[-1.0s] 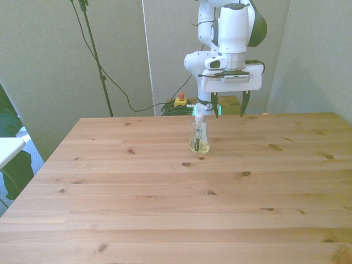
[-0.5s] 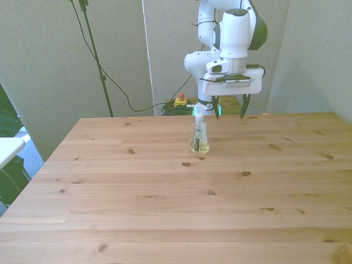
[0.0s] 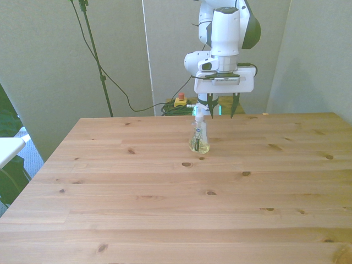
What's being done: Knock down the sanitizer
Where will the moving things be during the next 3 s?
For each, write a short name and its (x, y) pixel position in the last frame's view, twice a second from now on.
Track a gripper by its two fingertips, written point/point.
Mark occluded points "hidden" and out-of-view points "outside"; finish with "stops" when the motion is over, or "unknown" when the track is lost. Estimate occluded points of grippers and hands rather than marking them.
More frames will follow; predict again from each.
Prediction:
clear sanitizer pump bottle: (199, 135) (199, 135) (199, 135) (195, 149) (190, 166) (189, 169) (189, 169)
robot gripper: (212, 118)/(231, 118) (210, 118)/(219, 118) (205, 122)/(208, 122) (196, 133)/(198, 134) (186, 147)/(188, 147) (191, 148)/(193, 148) (207, 141)/(210, 141)

